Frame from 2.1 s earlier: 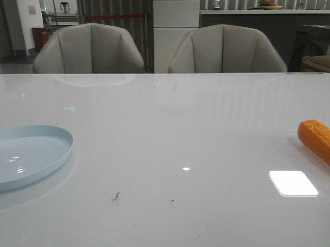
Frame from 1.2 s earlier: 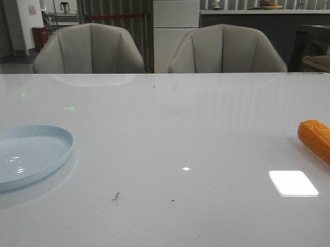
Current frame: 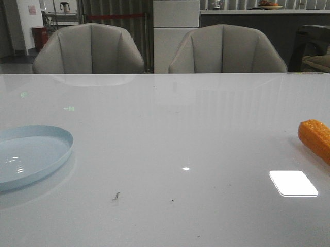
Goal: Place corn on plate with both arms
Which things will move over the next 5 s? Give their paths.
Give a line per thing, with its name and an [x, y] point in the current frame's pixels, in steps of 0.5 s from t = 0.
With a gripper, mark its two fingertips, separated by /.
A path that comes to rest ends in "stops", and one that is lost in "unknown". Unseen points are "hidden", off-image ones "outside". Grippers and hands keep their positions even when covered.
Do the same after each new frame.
light blue plate: [10, 157] [10, 157] [10, 157] [10, 157] [10, 157] [10, 157] [10, 157] [19, 149] [63, 111] [107, 73] [157, 118]
robot's left gripper: outside outside outside outside outside outside outside outside outside [53, 68]/[59, 66] [115, 116]/[121, 114]

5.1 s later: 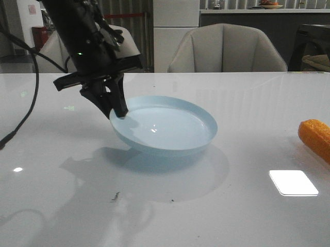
light blue plate: [163, 126] [167, 144] stops
orange corn cob: [323, 144] [323, 144] [323, 144] [323, 144] [323, 144] [323, 144] [323, 144] [323, 144] [325, 143] [327, 143] [291, 96]
robot's left gripper: [117, 121]/[123, 120] [120, 129]/[132, 127] [102, 109]/[119, 109] outside outside outside outside stops
robot's right gripper: outside outside outside outside outside outside [328, 66]/outside [307, 123]/outside [303, 145]/outside [305, 154]/outside [266, 105]/[290, 106]

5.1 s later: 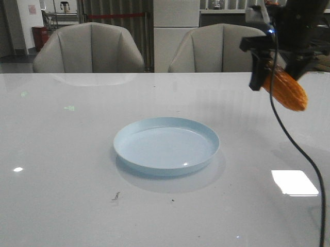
orange corn cob: [283, 86] [193, 61] [185, 90] [178, 119] [174, 137] stops
robot's right gripper: [250, 90]/[274, 91] [163, 66]/[186, 70] [156, 118]/[179, 121] [153, 128]/[179, 131] [162, 56]/[188, 58] outside outside outside outside stops

